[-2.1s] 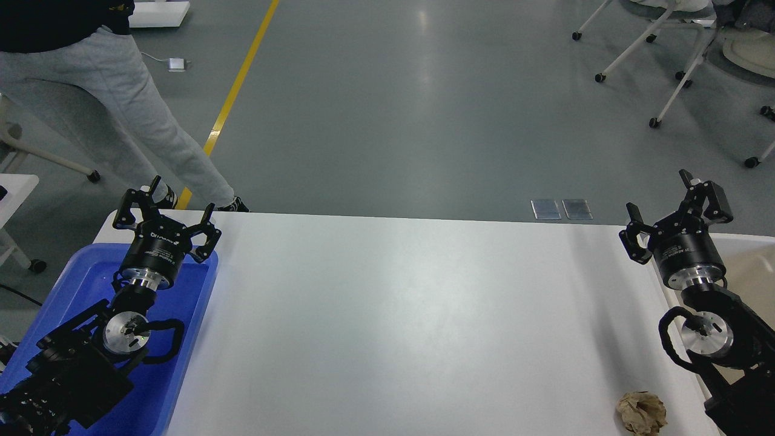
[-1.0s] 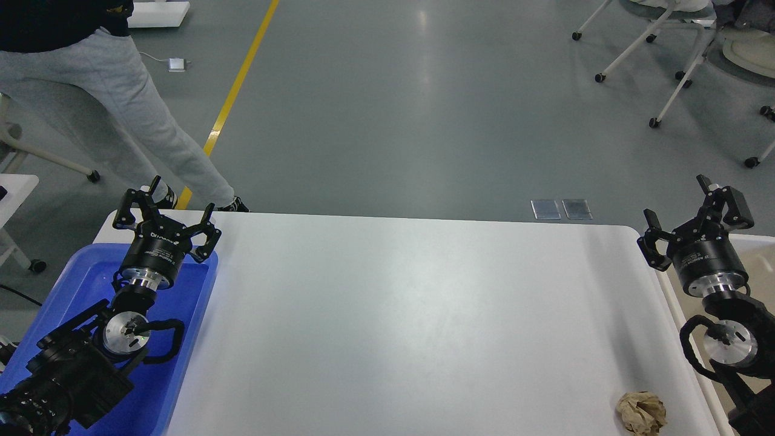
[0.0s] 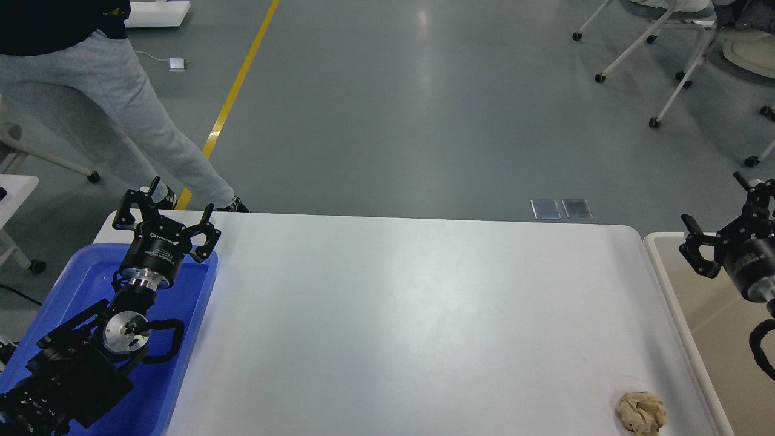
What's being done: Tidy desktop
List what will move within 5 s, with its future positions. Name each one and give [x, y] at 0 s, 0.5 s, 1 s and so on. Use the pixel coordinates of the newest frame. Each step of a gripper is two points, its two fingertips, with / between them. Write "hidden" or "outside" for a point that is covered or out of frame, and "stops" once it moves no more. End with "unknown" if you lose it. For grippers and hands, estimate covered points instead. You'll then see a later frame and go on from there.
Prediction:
crumpled brown paper ball: [642, 413] [642, 413] [642, 413] [642, 413] [642, 413] [642, 412] [644, 409] [644, 407] [645, 405] [646, 401] [670, 366]
robot's right gripper: [747, 174]/[697, 211] [719, 166]/[687, 213] [681, 212]/[695, 257] [638, 320]/[684, 335] [616, 400]/[661, 393] [607, 401]/[650, 390] [608, 397]/[652, 387] [608, 398]/[652, 390] [613, 393]/[630, 389] [621, 389]/[621, 389] [635, 365]/[635, 365]

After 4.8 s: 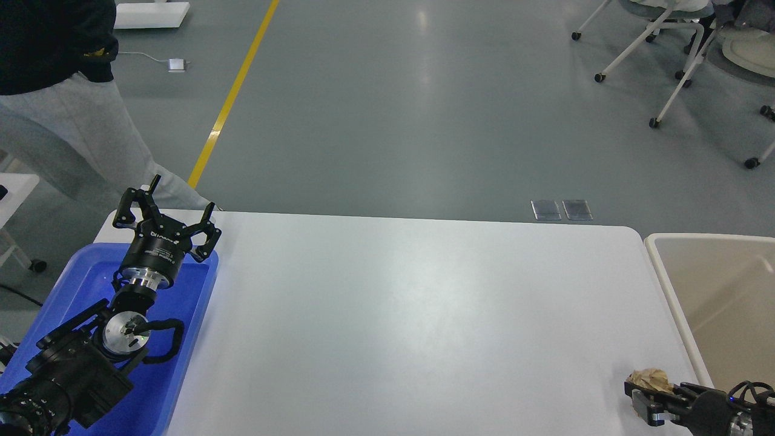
crumpled brown paper ball: [650, 389] [697, 333] [742, 273] [767, 223] [773, 205] hidden hidden [774, 300] [774, 312] hidden hidden
robot's right gripper: [625, 377]/[625, 377] [660, 337]/[660, 337] [709, 253]/[709, 253] [741, 196]/[741, 196] [769, 177]/[769, 177] outside outside outside outside outside outside

